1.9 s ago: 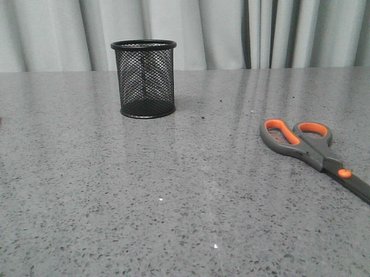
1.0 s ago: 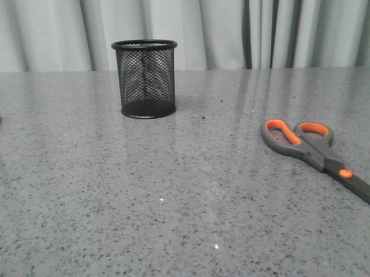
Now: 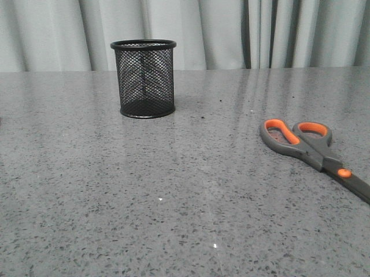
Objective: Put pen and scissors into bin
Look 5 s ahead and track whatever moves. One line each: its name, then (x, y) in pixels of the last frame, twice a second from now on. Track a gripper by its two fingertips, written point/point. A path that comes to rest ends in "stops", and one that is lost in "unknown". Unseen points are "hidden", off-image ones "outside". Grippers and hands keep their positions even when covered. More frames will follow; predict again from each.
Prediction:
pink pen: (0, 120) (0, 120) (0, 120) (0, 122) (32, 13) (114, 7) (138, 25) (140, 44) (127, 68) (137, 68) (142, 68)
left gripper: outside outside outside outside outside outside (132, 6)/(143, 4) (139, 20)/(150, 18) outside outside outside

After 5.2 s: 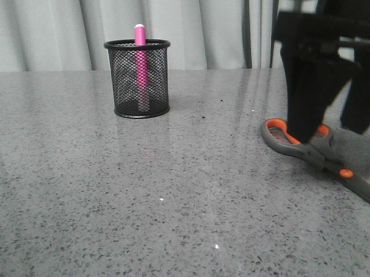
pink pen: (142, 68) (142, 68) (142, 68) (142, 68) (142, 68) (145, 68) (146, 68) (148, 68) stops
grey and orange scissors: (317, 155) (317, 155) (310, 138) (275, 76) hidden (131, 16) (132, 30) (134, 40) (135, 42) stops
right gripper: (300, 141)/(353, 131) (302, 156)/(345, 145) (301, 150)/(327, 143) (264, 80)/(280, 77) outside (121, 6)/(134, 7) (121, 24)/(136, 25) (123, 34)/(142, 35) (116, 17)/(152, 22) outside outside

